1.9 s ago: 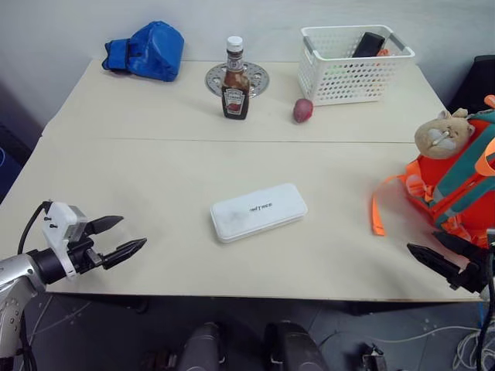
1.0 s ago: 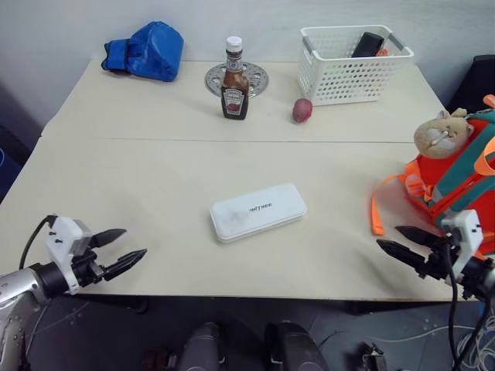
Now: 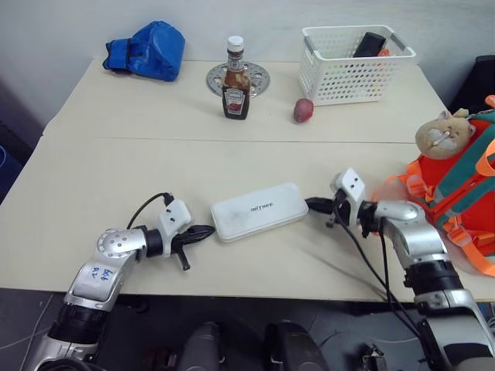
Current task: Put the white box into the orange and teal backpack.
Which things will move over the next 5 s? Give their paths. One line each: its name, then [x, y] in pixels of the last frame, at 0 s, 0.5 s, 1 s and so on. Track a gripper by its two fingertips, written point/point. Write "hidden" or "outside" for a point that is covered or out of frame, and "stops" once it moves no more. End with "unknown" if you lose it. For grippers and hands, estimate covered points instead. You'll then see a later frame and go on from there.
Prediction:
white rectangular box: [259, 212] [254, 216] [254, 216] [254, 216] [255, 211] [254, 205] [238, 190] [229, 165] [224, 158] [193, 150] [173, 139]
orange and teal backpack: [475, 179] [475, 179] [475, 179] [475, 179] [475, 179] [475, 179] [475, 179] [476, 179] [474, 178] [445, 170] [397, 172]
beige plush keychain: [443, 136] [443, 136] [443, 136] [451, 140] [449, 139] [450, 139] [453, 141] [449, 136] [441, 129] [387, 129] [321, 160]
left gripper: [213, 227]/[215, 230] [201, 223]/[203, 226] [192, 223]/[194, 224] [210, 220]/[218, 215] [234, 213]/[242, 207] [234, 212]/[240, 207] [217, 201]/[221, 197] [212, 183]/[216, 178] [209, 175]/[213, 170] [183, 165]/[186, 161] [167, 154]/[169, 150]
right gripper: [304, 202]/[306, 199] [301, 221]/[302, 219] [304, 214]/[306, 212] [300, 214]/[302, 211] [300, 221]/[301, 219] [310, 226]/[314, 223] [372, 224]/[383, 218] [452, 211]/[462, 213] [421, 173]/[433, 173] [373, 181]/[387, 178] [352, 220]/[362, 211]

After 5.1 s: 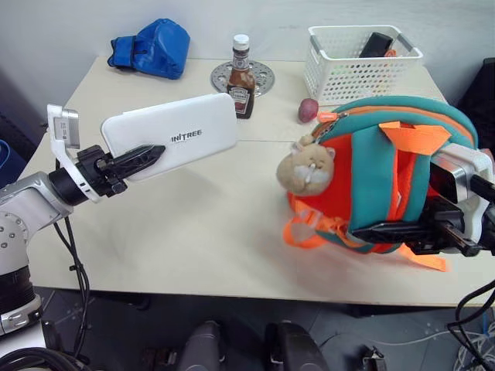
white rectangular box: [170, 136] [221, 158] [241, 170] [282, 168] [278, 165] [282, 161] [292, 177] [244, 163] [273, 159] [287, 171] [264, 148]
orange and teal backpack: [384, 174] [362, 192] [364, 190] [374, 192] [375, 193] [379, 193] [385, 196] [370, 190] [378, 192] [385, 195] [381, 193]
beige plush keychain: [306, 170] [289, 197] [278, 200] [294, 188] [285, 191] [284, 189] [293, 203] [278, 206] [282, 191] [292, 199] [285, 183]
left gripper: [165, 151]/[166, 148] [202, 169]/[206, 172] [224, 175]/[226, 186] [263, 170]/[265, 182] [258, 167]/[260, 179] [262, 163]/[265, 175] [271, 178]/[273, 189] [225, 165]/[224, 176] [254, 162]/[256, 173] [268, 174]/[271, 185] [243, 152]/[245, 162]
right gripper: [351, 233]/[360, 221] [350, 261]/[357, 247] [339, 257]/[347, 243] [333, 257]/[342, 243] [332, 261]/[341, 248] [331, 264]/[340, 250] [330, 265]/[340, 251] [334, 264]/[343, 250] [334, 261]/[343, 247] [337, 261]/[346, 248] [340, 265]/[348, 251]

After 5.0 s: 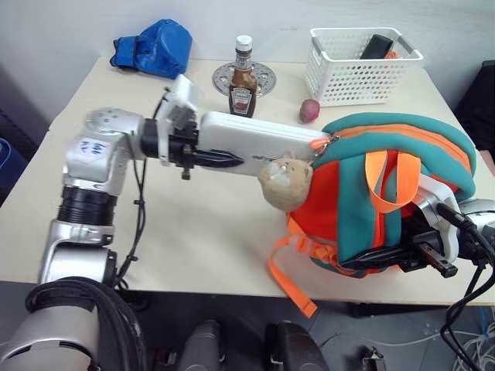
white rectangular box: [264, 148] [230, 145] [259, 165] [264, 176] [288, 171] hidden hidden hidden hidden hidden hidden
orange and teal backpack: [381, 193] [382, 193] [383, 195] [384, 194] [380, 196] [377, 197] [370, 196] [364, 189] [362, 189] [361, 190] [350, 189]
beige plush keychain: [285, 183] [288, 185] [301, 203] [295, 214] [288, 203] [288, 205] [288, 202] [274, 164] [272, 157] [265, 157] [219, 150]
left gripper: [243, 152]/[245, 162] [210, 152]/[212, 160] [236, 167]/[237, 177] [248, 176]/[248, 189] [271, 172]/[273, 185] [319, 176]/[318, 188] [313, 161]/[299, 199] [261, 150]/[259, 193] [271, 124]/[279, 166] [270, 139]/[275, 168] [222, 134]/[223, 155]
right gripper: [340, 265]/[348, 251] [340, 264]/[349, 250] [340, 263]/[348, 249] [337, 261]/[346, 248] [336, 263]/[344, 250] [327, 265]/[336, 252] [321, 262]/[330, 249] [314, 251]/[323, 239] [312, 250]/[322, 238] [311, 253]/[320, 240] [306, 254]/[316, 242]

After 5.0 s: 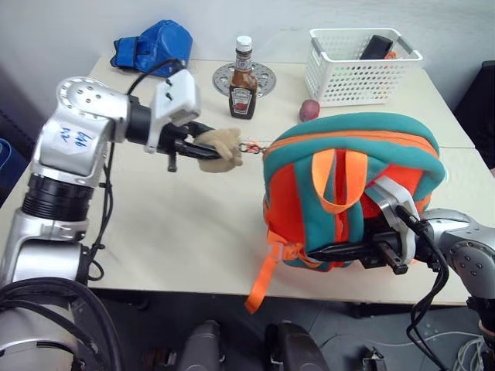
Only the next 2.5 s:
orange and teal backpack: [350, 189] [343, 182] [341, 183] [336, 184] [331, 185] [336, 189]
beige plush keychain: [219, 150] [222, 166] [232, 185] [228, 193] [222, 204] [218, 209]
left gripper: [222, 134]/[223, 155] [224, 152]/[224, 171] [236, 174]/[234, 190] [232, 185]/[229, 198] [226, 198]/[224, 209] [222, 192]/[224, 220]
right gripper: [306, 254]/[316, 242] [301, 243]/[311, 231] [299, 242]/[309, 230] [297, 244]/[306, 232] [295, 246]/[305, 234] [306, 249]/[319, 221]

